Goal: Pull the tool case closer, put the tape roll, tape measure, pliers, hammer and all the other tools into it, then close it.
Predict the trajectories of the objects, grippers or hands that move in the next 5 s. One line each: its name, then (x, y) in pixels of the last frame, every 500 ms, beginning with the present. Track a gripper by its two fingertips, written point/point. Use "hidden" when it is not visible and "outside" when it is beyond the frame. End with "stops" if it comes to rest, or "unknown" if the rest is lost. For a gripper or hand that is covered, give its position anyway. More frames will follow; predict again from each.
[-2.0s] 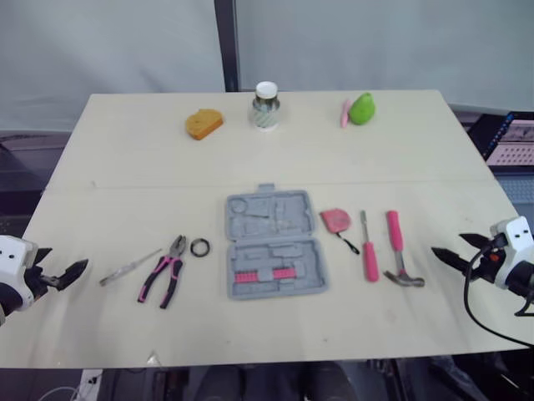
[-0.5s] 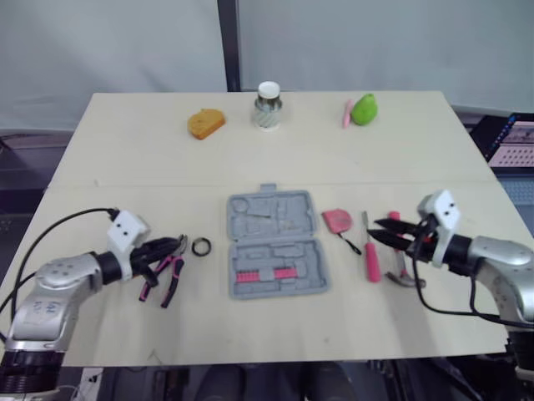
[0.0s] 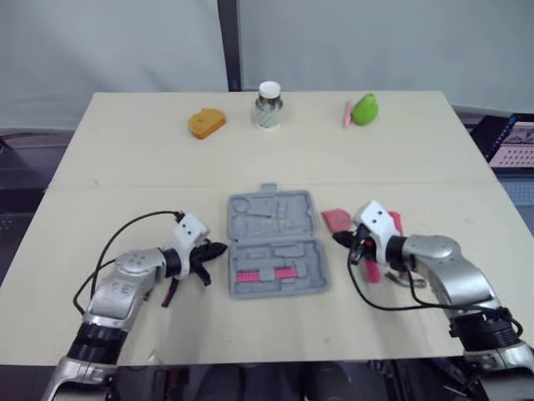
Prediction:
grey tool case: (275, 244) (275, 244) (275, 246) (274, 286) (274, 309) (275, 317) (275, 320) stops
left gripper: (224, 244)/(228, 246) (234, 240)/(238, 241) (234, 241)/(238, 243) (230, 277)/(233, 279) (227, 299)/(231, 302) (227, 307)/(230, 310) (207, 295)/(212, 298) (161, 259)/(168, 263) (116, 237)/(131, 247) (150, 238)/(163, 256) (181, 240)/(191, 263)
right gripper: (335, 234)/(332, 236) (325, 238)/(322, 241) (318, 236)/(315, 238) (318, 276)/(315, 278) (319, 298)/(315, 301) (319, 307)/(316, 309) (339, 297)/(335, 300) (389, 268)/(383, 272) (421, 239)/(409, 252) (362, 230)/(353, 259) (311, 225)/(304, 266)

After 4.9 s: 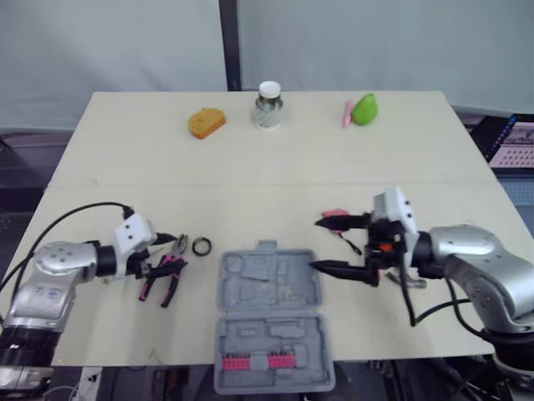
black tape roll: (200, 246) (200, 246) (200, 246) (200, 246) (201, 245) (236, 249) (238, 258) (235, 261) stops
left gripper: (178, 238)/(189, 263) (196, 246)/(202, 264) (204, 249)/(207, 263) (205, 248)/(208, 258) (205, 246)/(208, 251) (240, 250)/(242, 254) (242, 259)/(244, 263) (240, 262)/(242, 266) (241, 261)/(244, 267) (241, 258)/(245, 270) (239, 256)/(242, 264)
right gripper: (315, 223)/(309, 264) (295, 232)/(287, 274) (289, 238)/(279, 280) (291, 239)/(281, 282) (295, 235)/(285, 279) (316, 225)/(306, 273) (318, 229)/(309, 277) (317, 235)/(307, 283) stops

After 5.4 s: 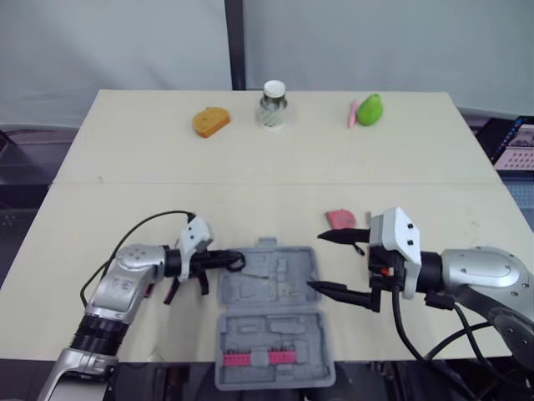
left gripper: (238, 254)/(240, 259) (237, 252)/(241, 260) (237, 250)/(243, 262) (236, 250)/(243, 264) (238, 251)/(243, 267) (233, 242)/(238, 255) (121, 256)/(145, 265) (57, 263)/(93, 272) (152, 248)/(176, 271) (264, 237)/(273, 276) (271, 230)/(283, 268)
right gripper: (317, 236)/(306, 283) (317, 236)/(306, 283) (317, 236)/(306, 283) (317, 236)/(306, 283) (317, 236)/(305, 282) (323, 230)/(311, 274) (413, 233)/(390, 258) (467, 235)/(438, 246) (415, 233)/(388, 248) (356, 237)/(332, 253) (342, 237)/(338, 241)

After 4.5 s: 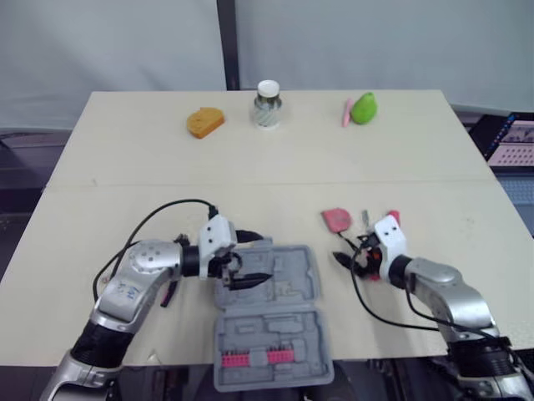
pink tape measure: (336, 220) (336, 220) (339, 244) (343, 297) (344, 304) (345, 307) (345, 307) (344, 306) (338, 296) (314, 258) (310, 257)
left gripper: (264, 237)/(273, 276) (271, 230)/(283, 268) (270, 248)/(278, 290) (267, 264)/(266, 307) (265, 269)/(264, 312) (270, 280)/(266, 328) (275, 286)/(270, 338) (277, 280)/(273, 330) (270, 267)/(272, 314) (243, 251)/(257, 291) (249, 249)/(263, 289)
right gripper: (356, 237)/(332, 253) (342, 237)/(338, 241) (344, 262)/(340, 266) (350, 321)/(346, 323) (353, 328)/(345, 333) (360, 305)/(360, 333) (349, 287)/(358, 329) (339, 288)/(347, 325) (333, 280)/(337, 313) (312, 242)/(313, 276) (307, 243)/(309, 272)

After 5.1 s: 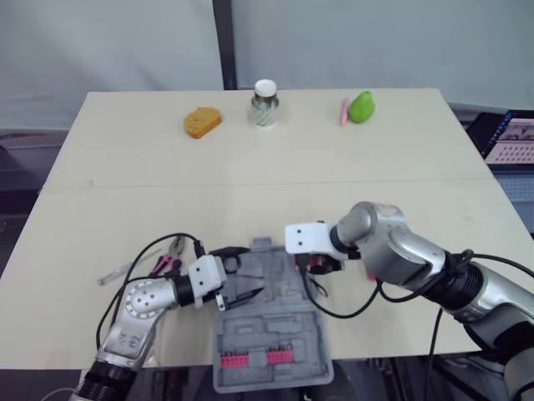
pink tape measure: (309, 257) (304, 258) (299, 259) (294, 260) (293, 260) (292, 261) (292, 261) (292, 261) (289, 261) (287, 263) (292, 261)
left gripper: (250, 249)/(264, 288) (250, 248)/(264, 287) (250, 247)/(265, 286) (250, 246)/(265, 285) (252, 245)/(266, 284) (253, 244)/(267, 282) (248, 243)/(262, 282) (247, 240)/(261, 278) (245, 239)/(259, 278) (232, 237)/(248, 274) (187, 231)/(208, 259)
right gripper: (306, 243)/(309, 271) (301, 244)/(304, 272) (297, 245)/(299, 272) (292, 246)/(295, 273) (289, 246)/(290, 268) (285, 246)/(285, 263) (288, 252)/(288, 269) (285, 250)/(285, 267) (282, 252)/(280, 268) (289, 251)/(286, 269) (336, 237)/(327, 267)

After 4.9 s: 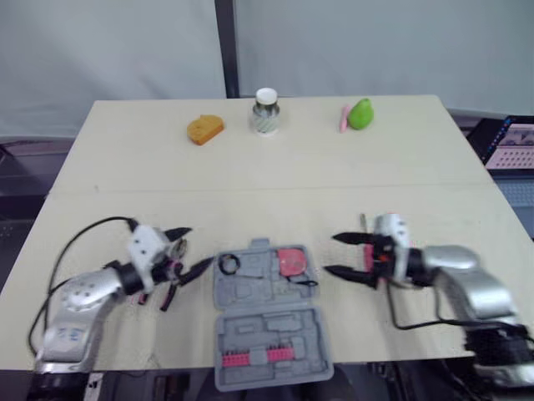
black tape roll: (229, 263) (229, 263) (229, 263) (229, 263) (226, 263) (227, 262) (230, 261) (230, 261) (229, 261) (223, 263) (219, 264)
pink and black pliers: (167, 274) (167, 273) (167, 273) (167, 272) (163, 274) (164, 273) (168, 271) (176, 261) (189, 253) (218, 247) (243, 242)
left gripper: (193, 229)/(214, 257) (163, 239)/(187, 264) (133, 248)/(160, 271) (103, 258)/(133, 278) (147, 252)/(178, 269) (162, 255)/(193, 268) (159, 263)/(189, 272) (170, 252)/(195, 258) (185, 243)/(206, 248) (222, 236)/(232, 251) (252, 231)/(254, 253)
right gripper: (331, 237)/(323, 267) (353, 236)/(342, 265) (374, 236)/(360, 262) (395, 235)/(379, 260) (354, 240)/(338, 271) (323, 242)/(312, 280) (300, 242)/(296, 290) (300, 236)/(295, 283) (296, 230)/(292, 276) (277, 224)/(279, 268) (261, 222)/(267, 256)

